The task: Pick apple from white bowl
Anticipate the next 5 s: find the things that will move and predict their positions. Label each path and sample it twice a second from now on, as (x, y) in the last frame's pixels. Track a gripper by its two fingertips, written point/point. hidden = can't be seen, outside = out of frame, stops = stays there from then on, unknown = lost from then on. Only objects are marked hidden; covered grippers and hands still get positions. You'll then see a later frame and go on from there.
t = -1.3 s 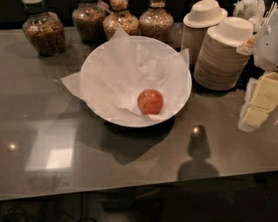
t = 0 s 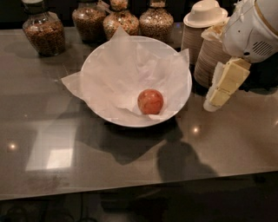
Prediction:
robot gripper with yellow fingers: (209, 108)/(203, 36) (198, 105)/(193, 40) (186, 103)/(183, 45) (175, 100)/(173, 50) (169, 101)/(166, 53) (164, 106)/(160, 60) (162, 108)/(157, 62) (161, 108)/(156, 65) (160, 110)/(154, 69) (159, 110)/(153, 73) (157, 110)/(152, 79)

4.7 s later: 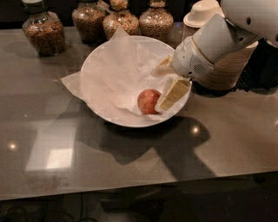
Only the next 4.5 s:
red apple: (150, 102) (150, 102) (150, 102) (150, 101) (150, 101) (150, 102) (151, 102) (153, 100) (156, 94) (153, 78)
robot gripper with yellow fingers: (159, 110)/(152, 74) (157, 110)/(151, 80) (154, 114)/(148, 84) (151, 116)/(144, 89) (149, 116)/(142, 92) (148, 117)/(141, 94) (148, 117)/(141, 95) (150, 116)/(143, 92) (152, 110)/(146, 83) (150, 95)/(142, 67)

